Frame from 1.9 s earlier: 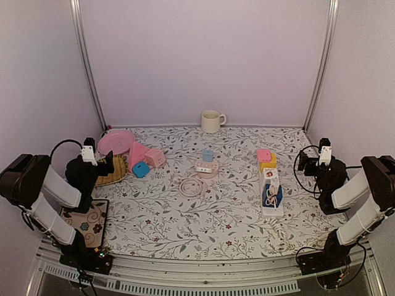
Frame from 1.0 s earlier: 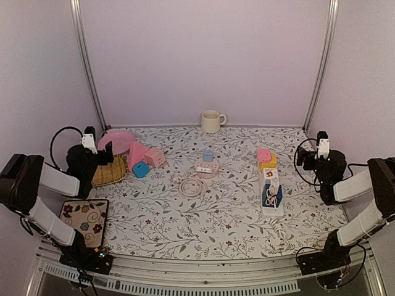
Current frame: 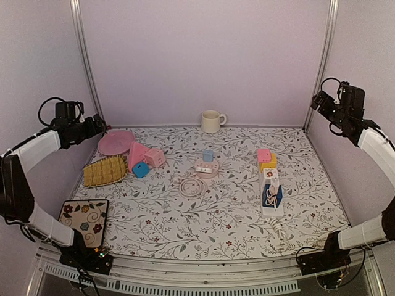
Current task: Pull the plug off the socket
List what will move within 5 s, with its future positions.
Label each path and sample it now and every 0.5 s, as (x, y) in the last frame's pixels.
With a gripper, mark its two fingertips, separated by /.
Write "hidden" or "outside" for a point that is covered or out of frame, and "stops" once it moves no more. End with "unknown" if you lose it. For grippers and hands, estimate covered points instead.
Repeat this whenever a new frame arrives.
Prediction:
pink plug: (264, 155) (264, 155) hidden hidden hidden (268, 155) (267, 153) (239, 153) (217, 157) (216, 163) (220, 167)
white charger with cable: (273, 192) (273, 192) (273, 192) (273, 192) (273, 192) (272, 192) (271, 190) (249, 193) (228, 199) (222, 206) (224, 210)
dark blue cube adapter: (272, 195) (272, 195) (272, 195) (272, 195) (272, 195) (272, 195) (272, 195) (248, 197) (230, 201) (225, 208) (226, 213)
white cube adapter: (270, 177) (270, 177) (270, 177) (270, 177) (270, 177) (270, 177) (269, 176) (242, 178) (223, 181) (220, 188) (222, 192)
yellow cube adapter: (267, 162) (267, 162) (267, 162) (267, 162) (267, 162) (268, 162) (266, 161) (238, 161) (217, 165) (215, 171) (219, 175)
white power strip: (270, 189) (270, 189) (270, 189) (270, 189) (270, 189) (270, 189) (269, 188) (244, 190) (226, 194) (223, 201) (224, 205)
round pink socket: (207, 168) (207, 168) (207, 168) (207, 168) (207, 168) (207, 168) (207, 168) (207, 168) (199, 169) (194, 169) (194, 169)
robot's left gripper: (87, 132)/(105, 123) (132, 140)/(149, 135) (147, 147)/(165, 145) (146, 145)/(164, 143) (148, 144)/(166, 143) (148, 144)/(166, 143) (149, 145)/(166, 143) (155, 148)/(171, 146) (177, 155)/(192, 156) (190, 162)/(207, 164) (195, 166)/(213, 171)
robot's right gripper: (313, 98)/(331, 111) (269, 130)/(290, 139) (248, 139)/(270, 142) (251, 156)/(271, 151) (261, 157)/(275, 152) (264, 150)/(273, 148) (267, 149)/(271, 149) (236, 147)/(240, 148) (210, 152)/(214, 153) (213, 156)/(217, 157) (219, 164)/(222, 165)

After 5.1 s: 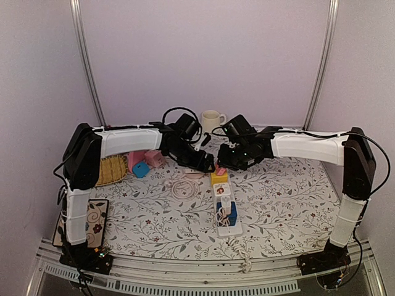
pink plug: (220, 168) (222, 165) (233, 148) (272, 151) (291, 165) (298, 175) (298, 179) stops
robot's left gripper: (196, 166)/(214, 171) (197, 166)/(215, 172) (196, 165)/(214, 172) (194, 149)/(213, 157) (174, 140)/(194, 144) (171, 142)/(190, 146) (171, 143)/(191, 146) (174, 145)/(192, 148) (180, 160)/(199, 163) (188, 169)/(207, 174) (196, 177)/(214, 183)
robot's right gripper: (219, 164)/(222, 165) (221, 160)/(225, 161) (233, 144)/(236, 146) (272, 148)/(274, 150) (293, 162)/(295, 164) (297, 170)/(303, 179) (301, 171)/(310, 184) (275, 163)/(288, 174) (230, 169)/(248, 175) (215, 197)/(235, 198) (221, 204)/(229, 203)

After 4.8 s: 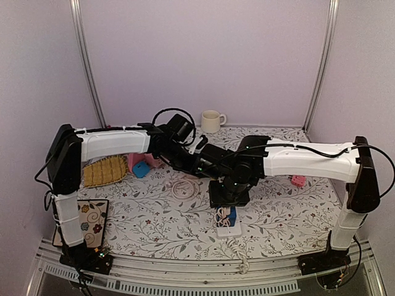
white charger with cable: (224, 211) (226, 208) (223, 179) (222, 175) (222, 175) (222, 175) (223, 170) (235, 162) (264, 164) (283, 174) (284, 184)
dark blue cube adapter: (226, 214) (226, 212) (221, 183) (220, 179) (220, 179) (220, 179) (221, 181) stops
white power strip: (225, 206) (225, 204) (221, 178) stops
robot's left gripper: (193, 171)/(211, 176) (195, 176)/(213, 182) (196, 166)/(214, 170) (195, 172)/(213, 176) (194, 172)/(212, 176) (194, 170)/(212, 174) (195, 169)/(214, 173) (194, 168)/(213, 173) (196, 158)/(215, 162) (185, 137)/(204, 140) (183, 143)/(202, 145)
robot's right gripper: (214, 204)/(231, 203) (222, 200)/(231, 199) (218, 168)/(225, 169) (215, 169)/(222, 170) (215, 169)/(222, 170) (215, 168)/(223, 168) (219, 169)/(226, 170) (217, 147)/(224, 149) (264, 150)/(270, 154) (275, 167)/(279, 171) (277, 184)/(283, 191)

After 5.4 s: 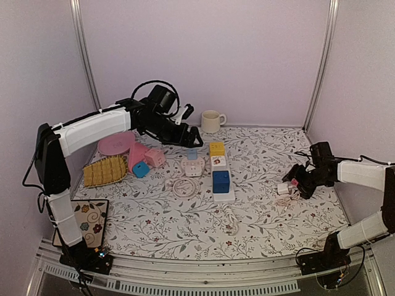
dark blue cube adapter: (221, 182) (221, 182) (221, 182) (221, 182) (221, 182) (221, 182) (223, 184) (224, 188) (223, 191) (220, 193) (220, 192)
yellow cube adapter: (217, 150) (217, 150) (217, 150) (217, 150) (217, 150) (216, 150) (214, 153) (214, 155) hidden (210, 160) hidden
white power strip: (221, 176) (221, 176) (221, 176) (221, 176) (221, 176) (221, 176) (221, 178) (221, 182) (220, 184) stops
robot's left gripper: (182, 143)/(202, 145) (181, 143)/(200, 145) (177, 147)/(196, 148) (171, 152)/(190, 151) (170, 153)/(189, 151) (171, 152)/(190, 151) (177, 154)/(194, 151) (200, 165)/(205, 163) (211, 166)/(211, 166) (212, 169)/(212, 169) (213, 169)/(213, 169)
robot's right gripper: (283, 179)/(295, 192) (292, 163)/(310, 174) (247, 157)/(268, 164) (210, 168)/(232, 171) (207, 172)/(228, 172) (212, 179)/(232, 178) (213, 181)/(229, 181) (215, 189)/(231, 187) (214, 190)/(230, 188) (210, 192)/(227, 189) (210, 189)/(227, 186)

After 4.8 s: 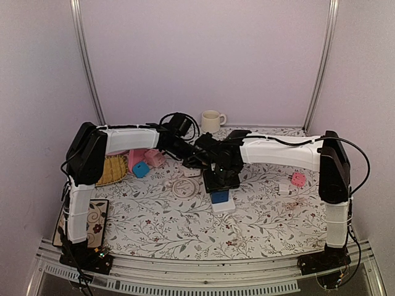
dark blue cube adapter: (219, 192) (221, 192) (222, 190) (223, 186) (259, 196) (263, 211) (269, 214) (274, 214) stops
white cube adapter: hidden hidden (215, 175) hidden (215, 175) (215, 175) (215, 175) (215, 175) (215, 175) (216, 176) (221, 181)
yellow cube adapter: hidden hidden (211, 158) (212, 158) (212, 158) (212, 158) (211, 158) (211, 158) (211, 158) (211, 160) (213, 167)
white power strip: (217, 186) (218, 186) (219, 186) (219, 186) (219, 186) (219, 186) (219, 186) (219, 186) (219, 186) (220, 187) (225, 194)
robot's left gripper: (213, 169)/(213, 169) (212, 170)/(212, 170) (212, 170)/(212, 170) (212, 169)/(212, 169) (210, 166)/(210, 166) (211, 162)/(211, 162) (210, 160)/(210, 160) (199, 164)/(200, 164) (184, 170)/(185, 170) (180, 169)/(181, 169) (182, 171)/(183, 170)
robot's right gripper: (210, 190)/(226, 187) (212, 190)/(229, 187) (212, 186)/(229, 184) (216, 183)/(233, 181) (257, 195)/(271, 200) (259, 204)/(269, 212) (266, 199)/(281, 211) (257, 174)/(276, 181) (211, 166)/(233, 165) (207, 174)/(225, 170) (212, 179)/(226, 175)

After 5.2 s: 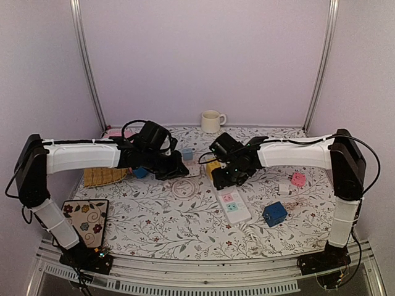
white cube adapter: (222, 183) (228, 197) (229, 198) (229, 197) hidden (250, 169) (261, 161) (259, 168) (265, 171) (269, 172) (270, 172)
yellow cube adapter: (214, 169) (218, 181) stops
white power strip: (226, 196) (232, 209) stops
robot's left gripper: (188, 173)/(189, 173) (212, 165)/(213, 165) (223, 176)/(223, 176) (218, 178)/(218, 178) (218, 178)/(218, 178) (217, 177)/(217, 177) (209, 166)/(209, 166) (195, 172)/(195, 172) (195, 172)/(196, 172) (196, 171)/(196, 171) (198, 175)/(198, 175)
robot's right gripper: (215, 185)/(230, 181) (223, 201)/(237, 196) (223, 201)/(238, 195) (220, 197)/(235, 190) (217, 187)/(232, 181) (246, 162)/(260, 162) (256, 150)/(267, 155) (253, 160)/(262, 167) (260, 163)/(272, 174) (267, 159)/(281, 169) (263, 157)/(280, 163)

